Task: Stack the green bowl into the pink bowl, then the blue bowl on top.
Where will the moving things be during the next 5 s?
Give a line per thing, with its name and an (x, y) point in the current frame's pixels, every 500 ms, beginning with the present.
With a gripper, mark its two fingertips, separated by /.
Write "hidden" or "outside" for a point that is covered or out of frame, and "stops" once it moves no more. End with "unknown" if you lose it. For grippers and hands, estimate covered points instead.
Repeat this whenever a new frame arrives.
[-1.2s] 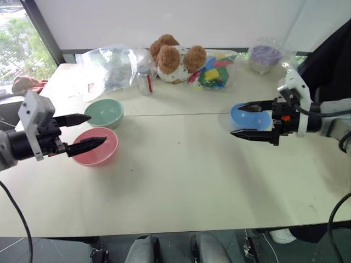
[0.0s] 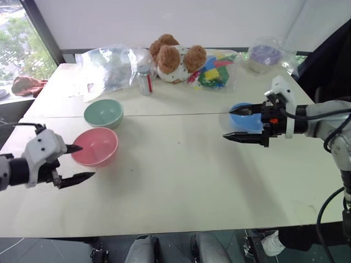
pink bowl: (95, 147) (121, 140) (154, 132) (181, 146) (181, 148) (182, 149) (182, 149) (184, 149) (183, 149) stops
green bowl: (104, 114) (104, 114) (104, 114) (104, 114) (105, 114) (107, 113) (103, 113) (154, 99) (172, 116) (179, 142) (180, 147)
left gripper: (83, 148)/(96, 173) (110, 147)/(120, 166) (148, 142)/(155, 154) (169, 151)/(172, 162) (137, 124)/(143, 141) (105, 96)/(114, 119) (102, 120)/(108, 132) (149, 111)/(153, 119) (170, 120)/(166, 134) (183, 134)/(167, 155) (166, 115)/(160, 141)
right gripper: (229, 112)/(222, 136) (230, 113)/(224, 137) (235, 114)/(227, 138) (242, 116)/(232, 140) (230, 116)/(222, 141) (218, 116)/(212, 141) (218, 114)/(212, 139) (230, 113)/(222, 137) (240, 115)/(230, 139) (248, 119)/(237, 143) (244, 120)/(232, 139)

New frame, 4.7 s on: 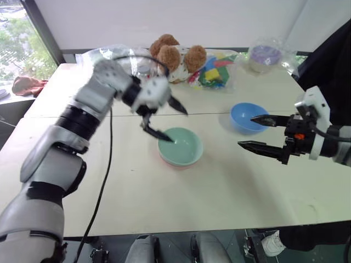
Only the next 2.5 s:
blue bowl: (251, 118) (250, 118) (240, 113) (208, 118) (176, 144) (184, 144)
left gripper: (188, 115)/(174, 142) (151, 114)/(151, 140) (125, 112)/(133, 136) (118, 113)/(128, 135) (120, 117)/(131, 139) (121, 122)/(131, 145)
right gripper: (250, 119)/(237, 142) (241, 121)/(229, 137) (236, 117)/(223, 128) (213, 123)/(204, 136) (174, 147)/(179, 164) (205, 119)/(208, 148)

